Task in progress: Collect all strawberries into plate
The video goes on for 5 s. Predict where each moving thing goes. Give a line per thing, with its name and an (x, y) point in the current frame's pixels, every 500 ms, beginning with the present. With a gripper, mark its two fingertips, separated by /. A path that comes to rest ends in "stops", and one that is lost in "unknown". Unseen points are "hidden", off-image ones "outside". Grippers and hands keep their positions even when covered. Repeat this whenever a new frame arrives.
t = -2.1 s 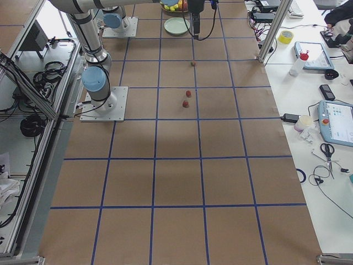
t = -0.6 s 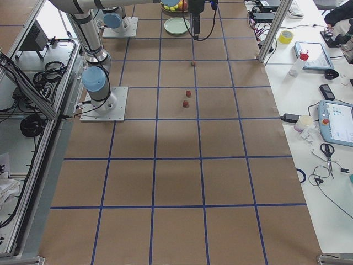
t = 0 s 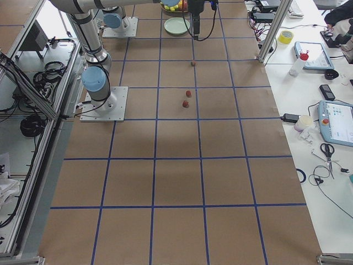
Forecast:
robot's right gripper: (195, 29)/(196, 39) (195, 29)/(196, 39) (195, 29)/(196, 39) (195, 29)/(196, 39) (201, 30)/(203, 40) (203, 42)/(203, 51) (198, 56)/(198, 65) (194, 60)/(194, 68) (193, 61)/(193, 65) (189, 50)/(189, 54) (179, 44)/(179, 48)

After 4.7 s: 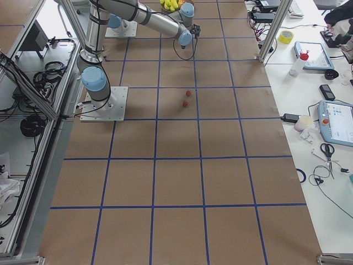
red strawberry: (189, 94) (189, 94) (189, 94) (189, 94) (189, 94) (189, 94) (189, 94) (189, 93) (190, 83) (189, 72) (184, 58)
robot's right gripper: (183, 45)/(183, 49) (178, 43)/(178, 48) (182, 41)/(181, 51) (194, 49)/(192, 59) (197, 68)/(197, 78) (191, 83)/(191, 93) (187, 88)/(187, 97) (187, 91)/(187, 94) (191, 88)/(191, 91) (188, 65)/(188, 68) (182, 49)/(181, 53)

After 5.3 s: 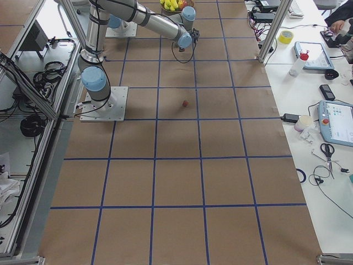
red strawberry: (185, 104) (185, 104) (185, 104) (185, 104) (185, 104) (185, 104) (186, 102) (187, 99) (187, 91) (183, 67) hidden
robot's right gripper: (180, 48)/(180, 51) (179, 45)/(178, 51) (188, 47)/(187, 57) (199, 61)/(198, 72) (195, 80)/(196, 91) (186, 94)/(187, 104) (184, 100)/(185, 107) (186, 102)/(187, 106) (188, 89)/(187, 93) (183, 62)/(182, 65) (183, 43)/(182, 47)

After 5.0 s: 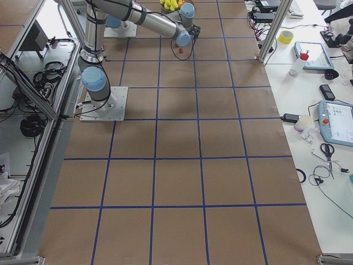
robot's left gripper: outside outside outside outside outside (185, 1)/(189, 7) (187, 15)/(194, 21) (186, 28)/(195, 34) (185, 39)/(194, 44) (182, 44)/(191, 50) (182, 48)/(188, 51)
robot's right gripper: (183, 43)/(182, 46) (184, 42)/(183, 46) (184, 41)/(181, 48) (186, 35)/(183, 45) (187, 29)/(184, 39) (186, 31)/(185, 42) (191, 23)/(191, 34) (192, 24)/(192, 34) (196, 23)/(196, 33) (200, 23)/(199, 34) (199, 24)/(199, 35)

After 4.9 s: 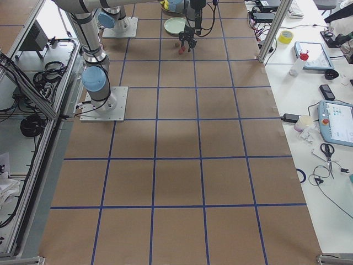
red strawberry: (183, 49) (185, 45) (187, 43) hidden hidden (180, 22) (180, 22) (180, 22) (180, 22) hidden hidden
robot's left gripper: (182, 46)/(189, 51) (184, 48)/(187, 50) (185, 36)/(187, 39) (184, 20)/(186, 23) (180, 15)/(181, 18) (178, 16)/(180, 20) (179, 14)/(183, 23) (176, 27)/(183, 34) (176, 34)/(183, 41) (173, 38)/(181, 44) (172, 40)/(179, 46)

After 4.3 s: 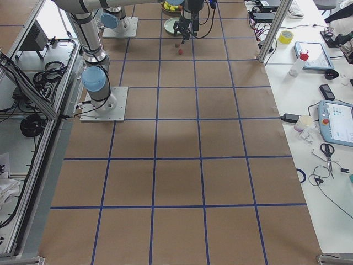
red strawberry: (177, 45) (179, 41) (181, 38) (184, 35) hidden hidden hidden hidden (184, 27) (184, 27) hidden
robot's left gripper: (174, 37)/(182, 43) (172, 39)/(179, 46) (174, 43)/(177, 46) (181, 35)/(183, 37) (184, 21)/(186, 24) (178, 21)/(179, 23) (176, 19)/(179, 24) (176, 18)/(181, 26) (179, 22)/(186, 29) (182, 27)/(190, 34) (182, 33)/(190, 40)

